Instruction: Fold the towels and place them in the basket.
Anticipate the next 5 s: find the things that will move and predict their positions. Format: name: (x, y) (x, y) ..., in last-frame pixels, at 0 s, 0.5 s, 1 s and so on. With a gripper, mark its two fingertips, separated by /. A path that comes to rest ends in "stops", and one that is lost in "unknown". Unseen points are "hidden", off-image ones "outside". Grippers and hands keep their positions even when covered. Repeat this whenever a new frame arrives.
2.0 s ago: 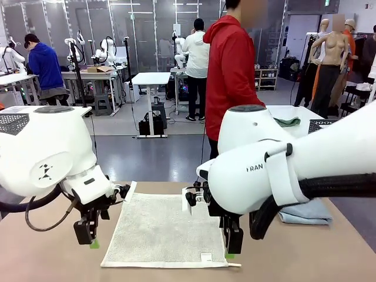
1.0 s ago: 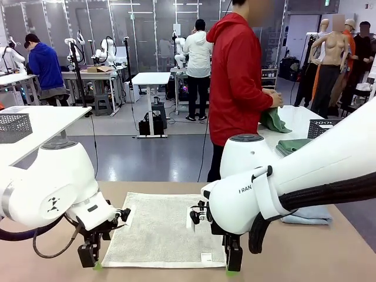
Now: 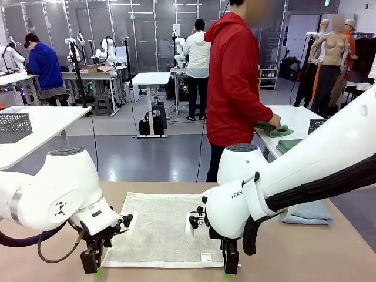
robot's left gripper: (100, 277)/(109, 249) (101, 281)/(111, 253) (103, 280)/(112, 257) (106, 276)/(113, 258) (108, 273)/(114, 257) (110, 269)/(114, 259) (112, 263)/(113, 262) (113, 262)/(113, 261) (113, 261)/(113, 261) (115, 259)/(115, 258) (118, 234)/(118, 233)
robot's right gripper: (224, 253)/(226, 280) (224, 254)/(226, 281) (222, 255)/(224, 280) (222, 255)/(224, 277) (222, 255)/(224, 275) (222, 256)/(224, 271) (222, 262)/(223, 263) (222, 261)/(222, 263) (222, 261)/(223, 262) (220, 257)/(221, 259) (221, 236)/(221, 238)

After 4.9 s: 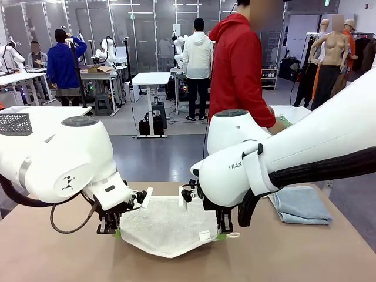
cream towel: (169, 224) (169, 223) (169, 222) (170, 219) (170, 215) (169, 212) stops
robot's left gripper: (118, 239)/(119, 238) (117, 229)/(117, 229) (117, 230)/(117, 229) (121, 214)/(122, 213) (124, 200)/(124, 200) (122, 195)/(122, 195) (124, 199)/(124, 198) (127, 195)/(127, 195) (129, 196)/(129, 195) (128, 197)/(129, 197) (128, 201)/(130, 197)
robot's right gripper: (220, 239)/(221, 241) (221, 233)/(221, 235) (221, 233)/(222, 235) (221, 220)/(221, 222) (218, 205)/(219, 206) (217, 198)/(217, 199) (216, 200)/(216, 202) (216, 198)/(216, 199) (216, 200)/(216, 201) stops

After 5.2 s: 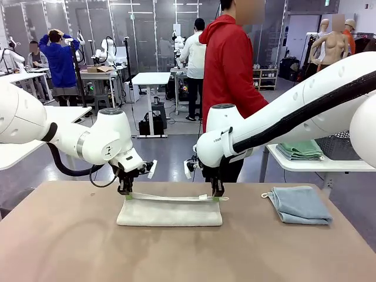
robot's left gripper: (128, 200)/(131, 193) (127, 190)/(132, 174) (119, 177)/(122, 162) (99, 177)/(106, 161) (98, 177)/(105, 162) (95, 172)/(102, 157) (90, 167)/(98, 154) stops
robot's right gripper: (215, 195)/(216, 202) (214, 183)/(216, 196) (213, 172)/(214, 189) (225, 175)/(222, 193) (249, 179)/(228, 182) (250, 190)/(223, 184) (252, 189)/(225, 183) (252, 189)/(225, 183) (252, 189)/(225, 183) (245, 193)/(218, 186) (236, 202)/(211, 197)

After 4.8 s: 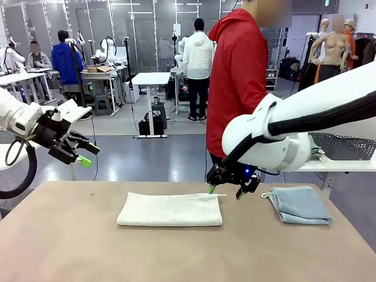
robot's right gripper: (236, 198)/(211, 192) (235, 205)/(210, 201) (232, 208)/(208, 204) (229, 209)/(205, 206) (228, 209)/(205, 205) (227, 210)/(206, 207) (224, 211)/(208, 209) (221, 211)/(210, 209) (219, 210)/(210, 209) (217, 210)/(212, 210) (214, 210)/(213, 210)

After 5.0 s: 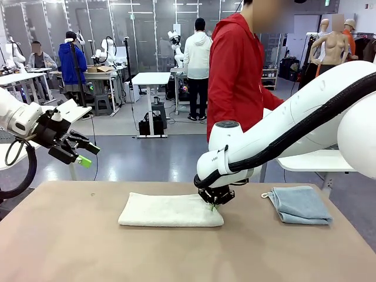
cream towel: (172, 210) (183, 211) (192, 213) (198, 212) (200, 211) (196, 210) (184, 209) (178, 208) (175, 209) stops
robot's right gripper: (214, 210)/(213, 210) (225, 210)/(224, 210) (234, 211)/(233, 211) (241, 209)/(240, 208) (241, 203)/(240, 203) (223, 192)/(222, 192) (193, 189)/(192, 189) (173, 186)/(172, 186) (164, 191)/(163, 190) (162, 197)/(161, 197) (163, 198)/(159, 197)

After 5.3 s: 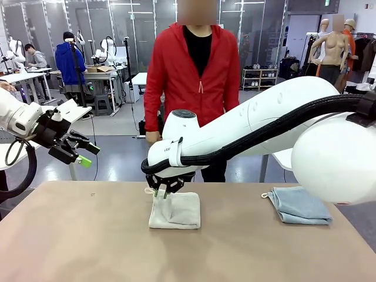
robot's right gripper: (165, 197)/(156, 195) (167, 196)/(145, 190) (182, 193)/(157, 185) (209, 195)/(183, 186) (214, 197)/(189, 188) (214, 196)/(188, 188) (214, 196)/(188, 188) (214, 201)/(188, 192) (214, 205)/(191, 196) (210, 207)/(189, 196) (209, 207)/(188, 197)

